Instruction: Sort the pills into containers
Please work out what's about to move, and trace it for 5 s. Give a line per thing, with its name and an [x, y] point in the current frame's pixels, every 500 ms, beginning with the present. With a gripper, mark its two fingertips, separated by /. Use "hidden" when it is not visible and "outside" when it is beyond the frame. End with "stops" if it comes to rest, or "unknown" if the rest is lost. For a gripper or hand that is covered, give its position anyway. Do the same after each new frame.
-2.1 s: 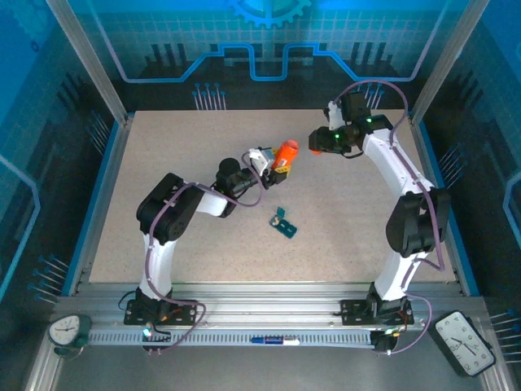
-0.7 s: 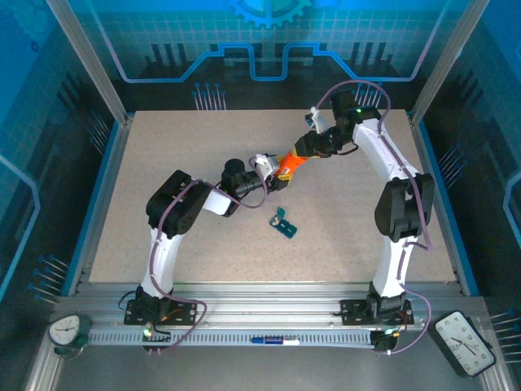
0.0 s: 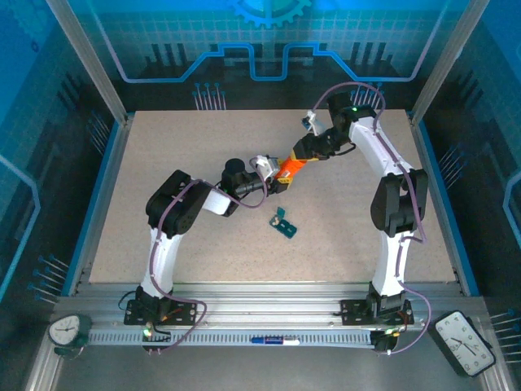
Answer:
robot's right gripper: [293, 159]/[301, 159] [293, 163]/[301, 167] [291, 158]/[302, 165] [298, 140]/[311, 149] [306, 140]/[321, 143] [293, 148]/[313, 142] [292, 150]/[309, 145] [294, 150]/[304, 147] [293, 150]/[302, 149] [291, 155]/[301, 153] [290, 158]/[300, 155]

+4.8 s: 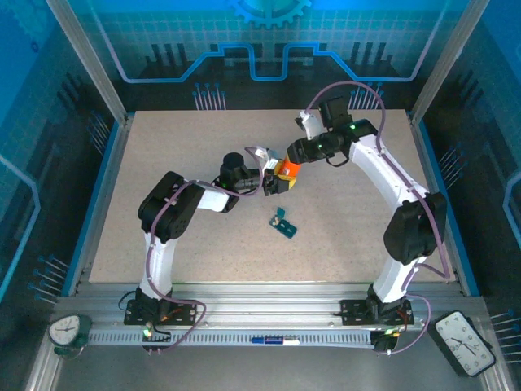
orange bottle cap: [296, 155] [296, 155] [298, 152] [299, 154] [298, 156] [298, 158] [297, 158] [296, 159] [299, 157] [303, 154] [307, 152]
robot's right gripper: [289, 157]/[300, 154] [288, 158]/[303, 155] [290, 146]/[309, 145] [293, 149]/[311, 145] [290, 158]/[306, 154] [292, 159]/[301, 157] [291, 160]/[300, 156] [290, 162]/[299, 159] [291, 161]/[300, 160] [294, 155]/[303, 152] [302, 150]/[311, 149]

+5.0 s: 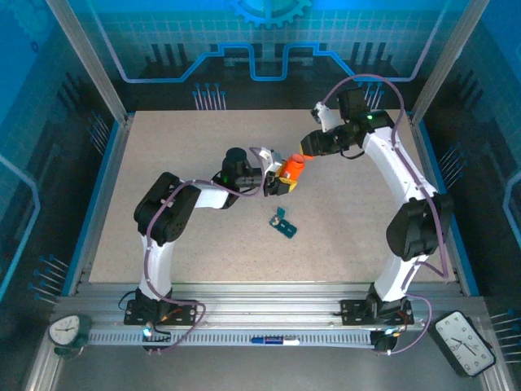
orange bottle cap: [307, 152] [302, 155] [299, 158] [298, 160] [297, 162] [295, 160] [294, 160] [294, 161] [294, 160] [293, 159] [294, 151]
robot's left gripper: [292, 171]/[295, 183] [292, 173]/[295, 184] [292, 174]/[294, 186] [292, 174]/[294, 186] [289, 178]/[292, 189] [287, 179]/[290, 189] [288, 177]/[291, 187] [289, 177]/[291, 188] [287, 181]/[290, 192] [290, 175]/[293, 187] [293, 170]/[294, 181]
robot's right gripper: [302, 150]/[311, 149] [292, 156]/[301, 153] [293, 160]/[302, 157] [292, 163]/[301, 160] [290, 165]/[299, 164] [288, 164]/[297, 164] [288, 162]/[297, 162] [288, 164]/[297, 163] [286, 167]/[295, 167] [285, 166]/[301, 166] [299, 149]/[317, 147]

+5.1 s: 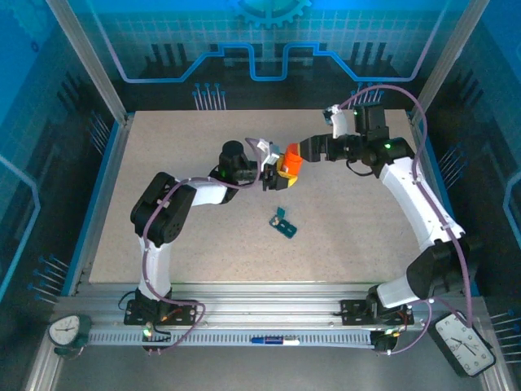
robot's right gripper: [299, 148]/[317, 146] [293, 146]/[310, 140] [287, 148]/[301, 142] [288, 149]/[297, 145] [289, 154]/[299, 151] [285, 158]/[297, 158] [287, 156]/[305, 157] [294, 155]/[312, 148] [290, 153]/[304, 146] [289, 153]/[298, 148] [291, 154]/[300, 150]

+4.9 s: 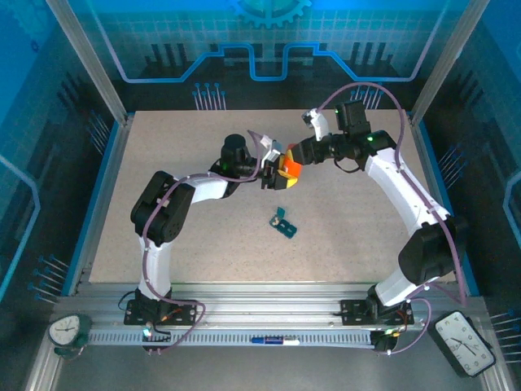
orange pill bottle: [291, 165] [291, 166] [291, 167] [291, 173] [292, 173] [291, 160] [287, 152] [286, 152] [285, 154] [284, 160] [287, 166]
orange bottle cap: [295, 149] [296, 151] [296, 152] [298, 159] [298, 159] [295, 146] [290, 137] [289, 137] [287, 138] [283, 144] [288, 151]
robot's left gripper: [296, 169]/[295, 180] [296, 169]/[295, 181] [296, 170]/[295, 182] [293, 179]/[295, 190] [294, 174]/[297, 186] [289, 161]/[291, 172] [291, 158]/[291, 168] [291, 159]/[291, 169] [289, 158]/[289, 168] [290, 164]/[290, 174] [294, 172]/[294, 182]
robot's right gripper: [290, 153]/[299, 149] [292, 156]/[301, 151] [293, 158]/[301, 152] [292, 166]/[303, 166] [294, 161]/[306, 163] [309, 134]/[327, 135] [292, 142]/[308, 134] [283, 142]/[297, 135] [285, 138]/[289, 136] [292, 135]/[302, 130] [293, 153]/[307, 147]

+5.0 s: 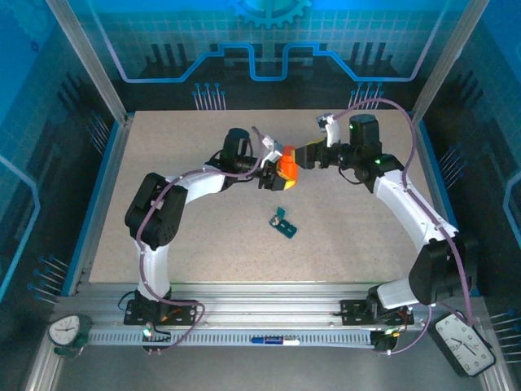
orange pill bottle: [287, 166] [291, 169] [293, 167] [293, 163] [292, 160] [294, 154] [294, 153] [293, 157] [293, 162] stops
orange bottle cap: [288, 151] [295, 154] [297, 153] [295, 149] [295, 145] [300, 140] [300, 139] [300, 143] [301, 149] stops
robot's left gripper: [294, 172]/[293, 182] [299, 177]/[298, 188] [299, 173]/[299, 184] [300, 171]/[299, 182] [297, 170]/[297, 180] [295, 160]/[295, 169] [294, 158]/[293, 167] [292, 160]/[291, 170] [294, 166]/[294, 177] stops
robot's right gripper: [293, 153]/[307, 147] [295, 162]/[309, 156] [294, 169]/[307, 163] [286, 165]/[297, 160] [286, 160]/[293, 156] [290, 151]/[297, 148] [294, 154]/[305, 151] [317, 137]/[331, 134] [299, 144]/[313, 141] [293, 149]/[303, 147] [294, 149]/[302, 147]

